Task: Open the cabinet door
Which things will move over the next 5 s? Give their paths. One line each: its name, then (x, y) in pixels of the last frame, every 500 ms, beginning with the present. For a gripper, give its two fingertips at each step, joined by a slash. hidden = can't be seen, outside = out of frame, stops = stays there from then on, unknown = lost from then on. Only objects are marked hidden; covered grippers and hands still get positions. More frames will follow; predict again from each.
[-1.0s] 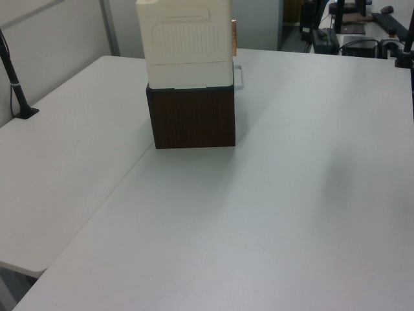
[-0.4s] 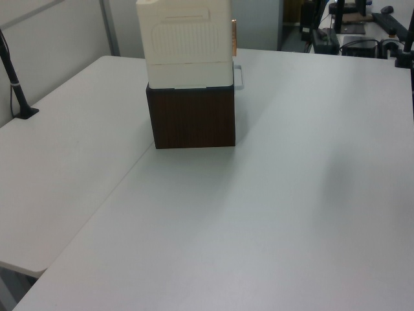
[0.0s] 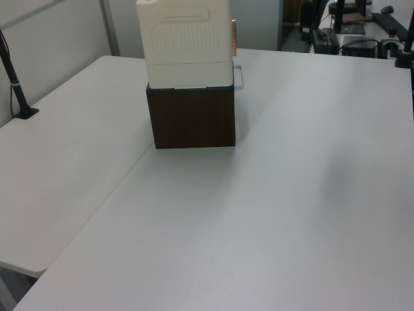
gripper: (315, 29)/(306, 40) (314, 29)/(306, 41) (311, 29)/(306, 41) (285, 25)/(280, 32) (256, 22)/(252, 26) (244, 20)/(240, 24) (243, 19)/(239, 23) (239, 23)/(236, 27) (229, 28)/(227, 30) (232, 29)/(230, 31) (251, 29)/(249, 30)

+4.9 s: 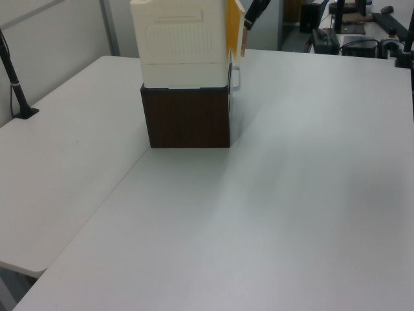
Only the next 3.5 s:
cream cabinet door with copper handle: (235, 28) (247, 25) (258, 20) (266, 16) (269, 13) stops
gripper: (246, 29)/(245, 30) (268, 29)/(266, 30) (298, 20)/(290, 24) (322, 7)/(312, 11) outside outside (328, 4)/(319, 10) (314, 24)/(306, 33)

